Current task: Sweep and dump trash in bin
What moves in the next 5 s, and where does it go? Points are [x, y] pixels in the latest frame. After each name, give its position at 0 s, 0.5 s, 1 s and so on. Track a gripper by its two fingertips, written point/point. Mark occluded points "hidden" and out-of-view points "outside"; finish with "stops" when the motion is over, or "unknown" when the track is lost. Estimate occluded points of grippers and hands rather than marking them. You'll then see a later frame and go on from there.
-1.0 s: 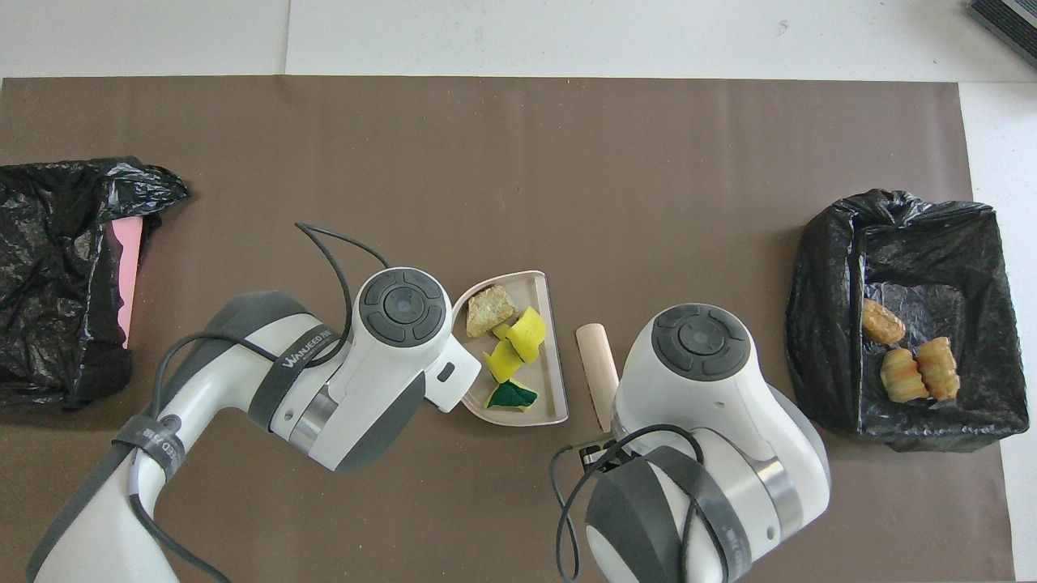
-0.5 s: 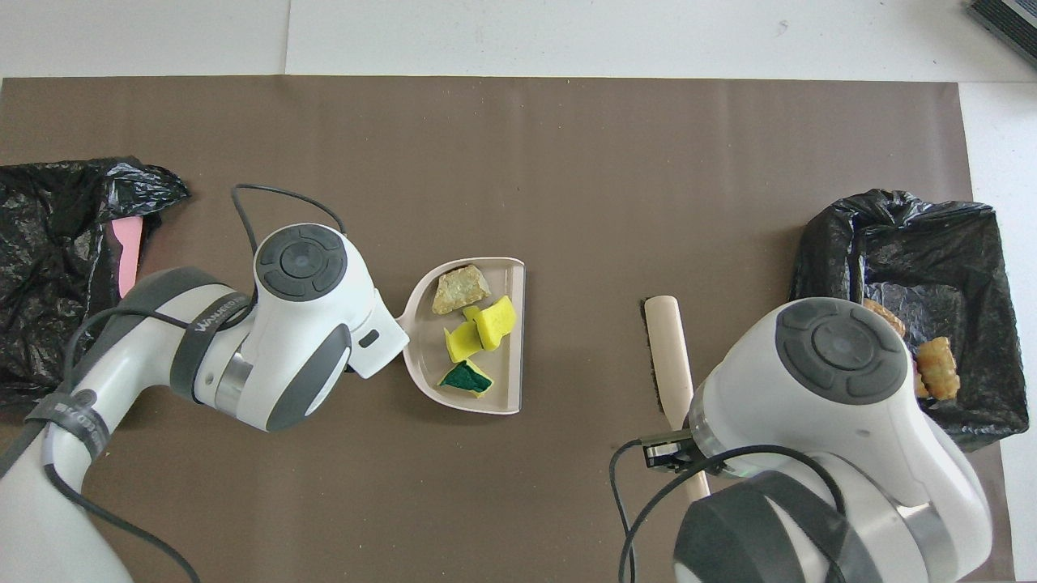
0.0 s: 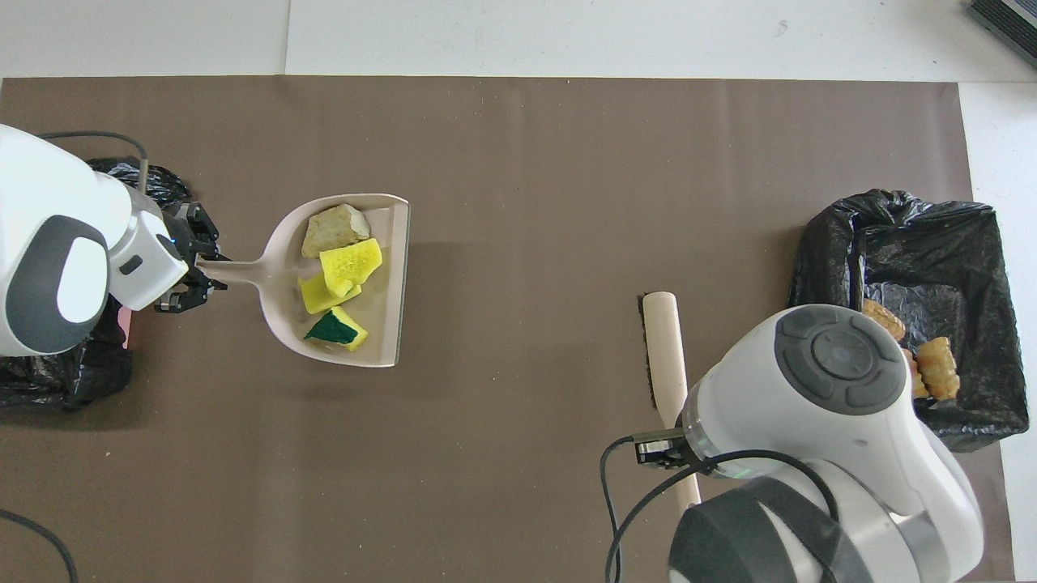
beige dustpan: [330, 279] [170, 248] [52, 246] hidden hidden hidden hidden hidden [73, 151] [186, 150] [347, 165]
beige hand brush: [674, 411] [594, 444] [535, 467] [528, 471] stops
pale bread-like chunk: [334, 230] [167, 196] [41, 191] hidden hidden hidden [27, 238] [31, 222] stops
large yellow sponge piece: [350, 264] [164, 236] [36, 235] hidden hidden [25, 309] stops
small yellow sponge piece: [326, 290] [159, 270] [39, 272] hidden hidden hidden [2, 355] [2, 355] [2, 355] [2, 355] hidden
green and yellow sponge piece: [335, 329] [179, 306] [62, 309] hidden hidden hidden hidden hidden hidden hidden hidden
robot's left gripper: [222, 283]/[225, 262] [37, 261]/[39, 237] outside outside outside outside outside outside outside [134, 246]/[112, 234] [334, 256]/[313, 252]
robot's right gripper: [691, 458]/[670, 460] [590, 499]/[571, 499] [539, 514]/[522, 515] [541, 515]/[524, 516] [548, 505]/[505, 507] [597, 391]/[531, 388] [707, 289]/[635, 281] [829, 261]/[742, 246] [933, 269]/[838, 248] outside/[986, 270] [1022, 316]/[931, 298]

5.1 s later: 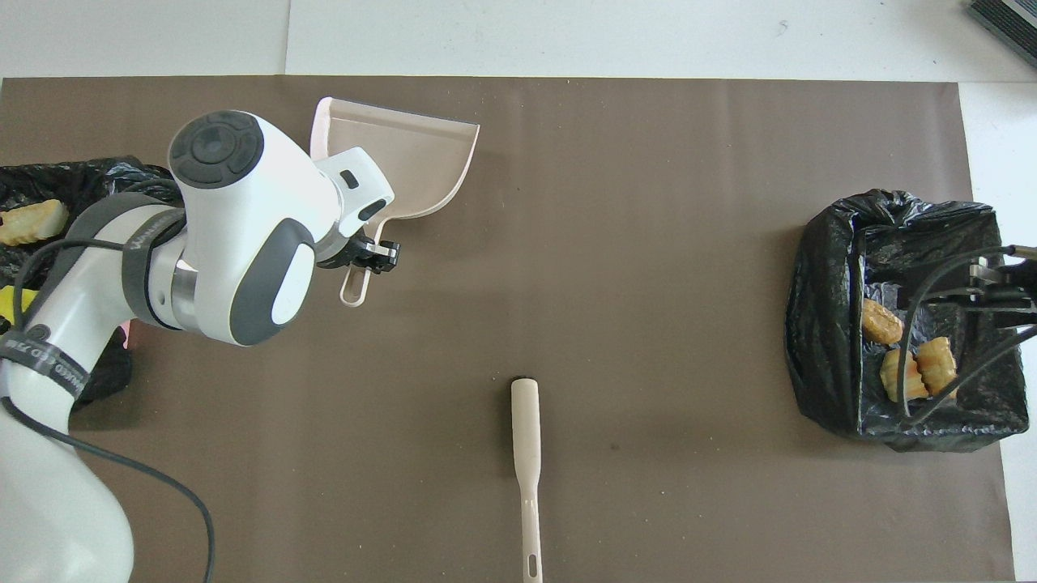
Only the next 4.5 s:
beige dustpan: [391, 168] [479, 183] [516, 189] [504, 190] stops
robot's left gripper: [376, 263]/[356, 259] [474, 273]/[454, 272] [517, 273]/[498, 272] [512, 271]/[492, 271] [528, 265]/[478, 265] [386, 242]/[315, 236] [159, 282]/[66, 284] [82, 329]/outside [70, 336]/outside [67, 333]/outside
robot's right gripper: [995, 316]/[904, 299] [995, 303]/[905, 295] outside/[943, 296] [1035, 300]/[940, 297] outside/[940, 297] outside/[940, 298] outside/[940, 298] [1034, 301]/[937, 299] [1035, 301]/[940, 298] outside/[947, 311]

